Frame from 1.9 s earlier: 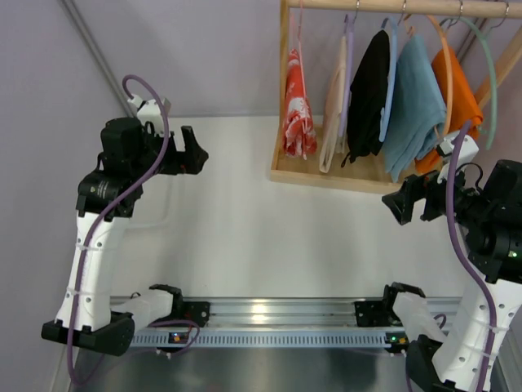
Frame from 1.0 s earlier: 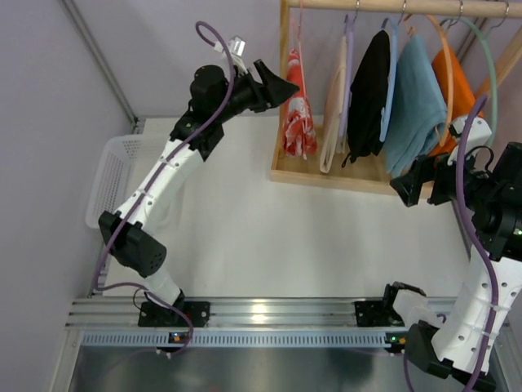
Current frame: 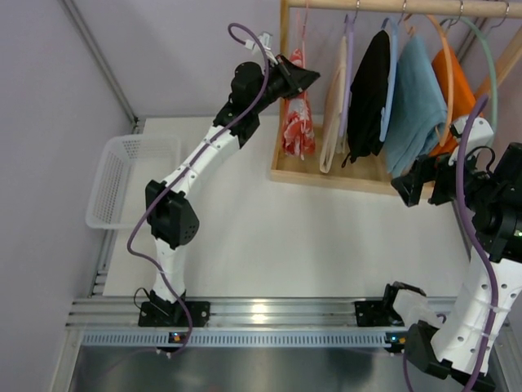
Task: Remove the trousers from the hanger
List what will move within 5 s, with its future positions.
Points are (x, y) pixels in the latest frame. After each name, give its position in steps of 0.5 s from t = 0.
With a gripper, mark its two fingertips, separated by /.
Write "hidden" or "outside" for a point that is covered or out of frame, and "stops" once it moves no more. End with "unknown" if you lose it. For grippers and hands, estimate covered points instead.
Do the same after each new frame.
red and white trousers: (298, 109) (303, 88) (302, 142) (263, 153) (265, 179) (254, 178) (260, 184) (256, 194) (258, 185) (259, 181) (262, 179)
pink wire hanger: (301, 72) (308, 61) (306, 99) (267, 110) (268, 138) (258, 138) (257, 145) (255, 153) (258, 143) (260, 137) (260, 136)
robot's left gripper: (317, 73)/(317, 73) (328, 54)/(328, 54) (317, 102)/(317, 102) (282, 120)/(283, 120) (276, 142)/(276, 142) (270, 142)/(271, 142) (259, 138)/(271, 144) (198, 167)/(225, 196) (217, 214)/(235, 241) (232, 202)/(252, 227) (241, 199)/(262, 224)
robot's right gripper: (394, 180)/(427, 173) (392, 181)/(426, 172) (390, 154)/(421, 144) (345, 97)/(361, 94) (248, 121)/(264, 114) (237, 116)/(249, 115) (237, 115)/(237, 115) (239, 122)/(239, 122) (242, 107)/(242, 107) (244, 102)/(244, 102) (244, 101)/(244, 101)

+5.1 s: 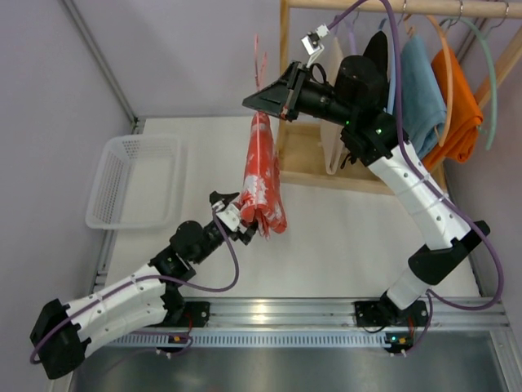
red and white trousers: (263, 179) (259, 176) (245, 182) (217, 141) (156, 104) (109, 135) (77, 163) (112, 168) (132, 176) stops
pink wire hanger: (260, 136) (267, 131) (264, 150) (271, 158) (275, 172) (277, 172) (277, 172) (278, 173) (286, 171) (297, 167) (314, 156)
robot's left gripper: (240, 193)/(262, 216) (241, 189)/(243, 190) (230, 159)/(233, 161) (201, 100)/(205, 100) (128, 62)/(132, 62) (62, 112)/(67, 111) (46, 153)/(49, 152) (92, 137)/(95, 138) (127, 165)/(144, 170) (136, 151)/(166, 160) (223, 145)/(242, 171)
robot's right gripper: (244, 101)/(244, 101) (251, 103)/(251, 104) (259, 132)/(259, 132) (267, 151)/(267, 151) (271, 163)/(271, 163) (274, 163)/(274, 163) (275, 162)/(275, 162) (276, 162)/(276, 162) (277, 166)/(277, 166) (288, 163)/(288, 163) (315, 144)/(315, 144)

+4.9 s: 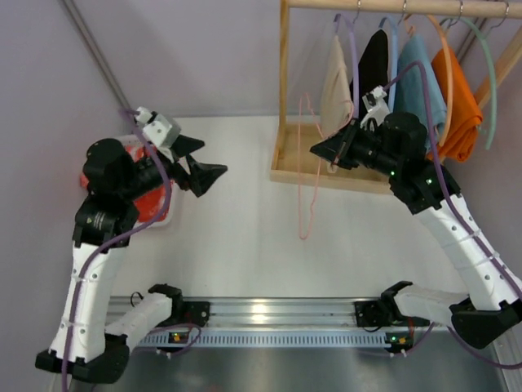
pink wire hanger: (313, 159) (316, 141) (314, 141) (314, 130) (301, 101) (293, 64) (288, 55) (297, 53) (291, 54) (297, 59) (306, 64)
robot's left gripper: (204, 141)/(226, 165) (290, 167)/(305, 193) (303, 170)/(316, 186) (303, 170)/(303, 171) (289, 143)/(290, 143) (277, 106)/(278, 106) (278, 92)/(278, 92) (290, 94)/(291, 94) (283, 91)/(291, 94) (257, 91)/(288, 102) (217, 135)/(244, 149)
robot's right gripper: (312, 149)/(312, 149) (316, 130)/(316, 130) (314, 133)/(314, 133) (300, 126)/(319, 135) (328, 115)/(350, 121) (351, 110)/(376, 115) (356, 111)/(381, 116) (359, 113)/(384, 118) (357, 119)/(382, 124) (357, 125)/(384, 127) (357, 165)/(386, 154)

